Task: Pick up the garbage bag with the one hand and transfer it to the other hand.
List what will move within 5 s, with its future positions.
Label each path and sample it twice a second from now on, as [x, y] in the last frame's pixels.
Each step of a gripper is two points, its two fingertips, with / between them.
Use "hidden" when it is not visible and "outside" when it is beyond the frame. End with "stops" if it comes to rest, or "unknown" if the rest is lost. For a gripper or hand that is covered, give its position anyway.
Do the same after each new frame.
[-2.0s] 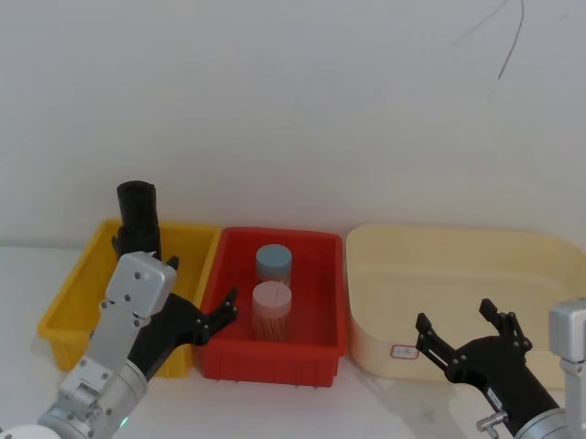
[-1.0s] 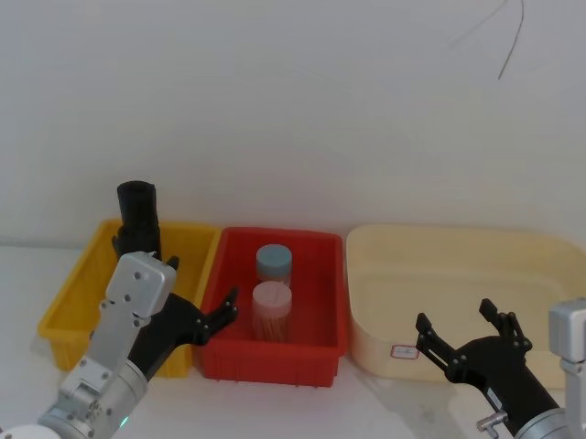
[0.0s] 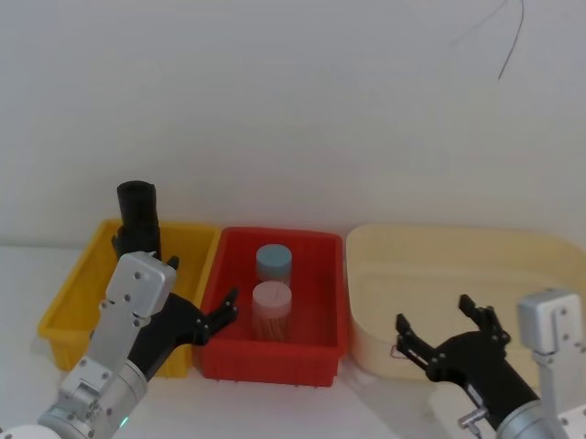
robot's left gripper: [181, 260]/[237, 292] [181, 260]/[237, 292] [181, 260]/[237, 292] [177, 241]/[235, 273] [143, 193]/[207, 221] [115, 207]/[180, 234] [83, 223]/[145, 253] [76, 234]/[132, 268] [64, 236]/[118, 267] [90, 231]/[139, 259] [123, 232]/[166, 259]
robot's right gripper: [398, 318]/[458, 298] [348, 318]/[406, 286] [295, 299]/[348, 261] [260, 290]/[312, 252] [252, 292]/[303, 255] [251, 295]/[302, 258] [248, 284]/[300, 252] [243, 284]/[295, 255] [241, 291]/[293, 264] stops

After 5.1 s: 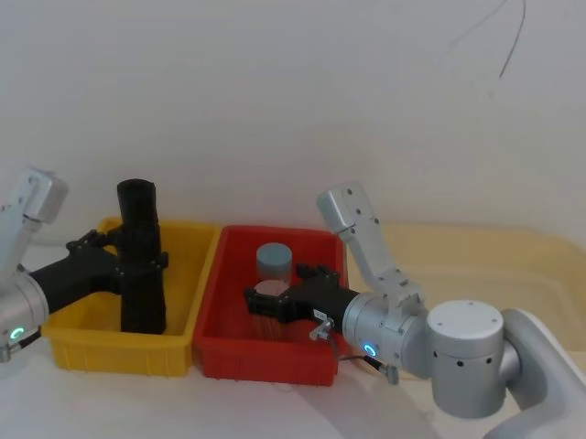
toothpick jar with pink lid: [272, 312] [272, 312] [272, 312] [272, 312] [272, 312] [273, 311] [274, 305] [284, 288] [327, 246] [376, 210] [439, 214]
robot's left gripper: [125, 232]/[168, 259] [136, 232]/[177, 260] [141, 233]/[181, 261] [142, 233]/[182, 261] [143, 233]/[182, 261] [151, 238]/[174, 255] [154, 241]/[171, 252] stops
robot's right gripper: [246, 292]/[295, 267] [247, 297]/[294, 272] [247, 304]/[294, 280] [247, 310]/[293, 284] [245, 312]/[290, 287] [251, 309]/[283, 291] [252, 308]/[281, 292] [256, 287]/[286, 270] [283, 239]/[317, 221] [351, 203]/[390, 184] [425, 208]/[466, 191]

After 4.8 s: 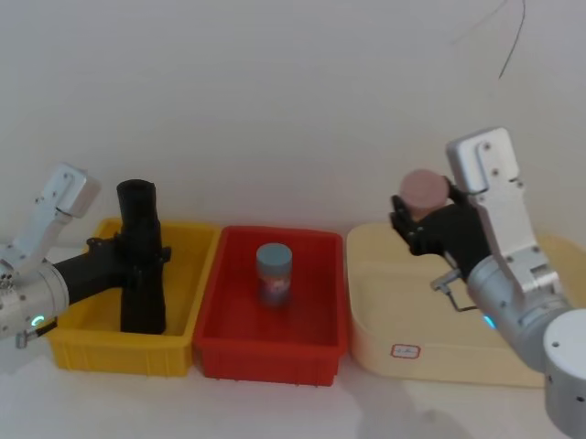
black garbage bag roll: [142, 278] [142, 278] [142, 278] [142, 276] [143, 261] [151, 212] [165, 180] [175, 180] [194, 184] [221, 191] [232, 195]
toothpick jar with pink lid: [420, 204] [468, 230] [473, 287] [480, 285] [483, 284] [487, 285] [483, 284] [485, 284] [485, 284] [485, 284] hidden
robot's left gripper: [154, 241]/[170, 252] [154, 241]/[170, 252] [154, 241]/[170, 252] [154, 241]/[170, 252] [156, 223]/[171, 235] [168, 165]/[183, 180] [185, 135]/[197, 153] [193, 140]/[205, 157] [210, 142]/[222, 158] [245, 154]/[254, 170] [261, 160]/[269, 176]
robot's right gripper: [398, 199]/[439, 182] [447, 224]/[486, 209] [448, 258]/[495, 243] [445, 271]/[498, 256] [445, 274]/[498, 260] [440, 273]/[493, 258] [425, 262]/[477, 241] [396, 258]/[445, 229] [347, 263]/[390, 224] [318, 265]/[358, 223] [311, 265]/[350, 226]

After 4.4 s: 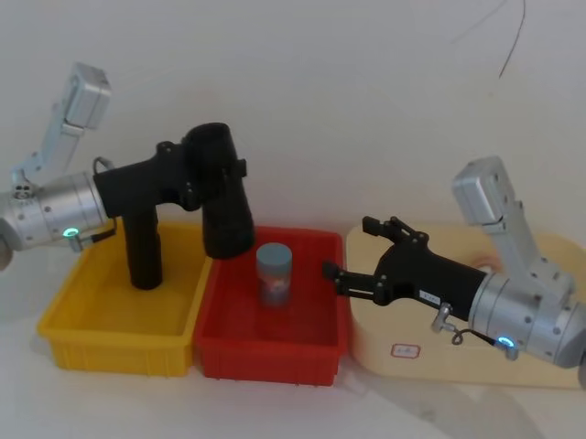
black garbage bag roll: [219, 190] [230, 194] [240, 199] [249, 202] stops
robot's left gripper: [237, 150]/[247, 166] [259, 159]/[267, 175] [265, 162]/[273, 178] stops
robot's right gripper: [321, 265]/[361, 223] [312, 265]/[351, 225] [309, 267]/[349, 229] [296, 268]/[336, 229] [278, 264]/[317, 224] [256, 259]/[295, 217] [241, 256]/[279, 213] [230, 253]/[267, 210] [217, 247]/[254, 205] [212, 238]/[250, 199] [212, 232]/[249, 197]

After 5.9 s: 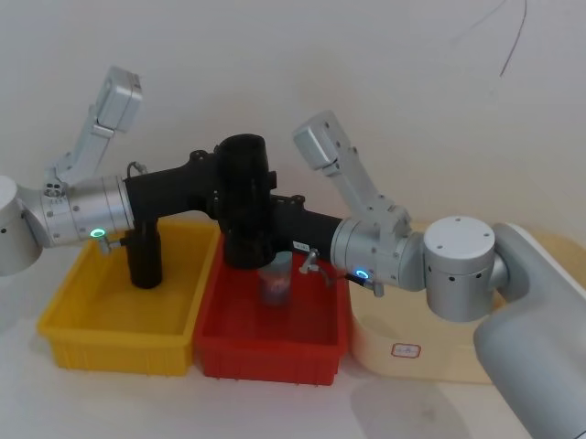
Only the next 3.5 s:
black garbage bag roll: [246, 201] [249, 200] [280, 194] [339, 191] [405, 192] [453, 252] [471, 270] [481, 274]
robot's left gripper: [268, 163]/[276, 179] [268, 158]/[280, 183] [263, 151]/[283, 192] stops
robot's right gripper: [220, 222]/[240, 203] [221, 221]/[241, 203] [250, 213]/[271, 196] [316, 202]/[339, 189] [380, 202]/[405, 193] [444, 210]/[475, 203] [472, 220]/[529, 212] [484, 223]/[542, 216]

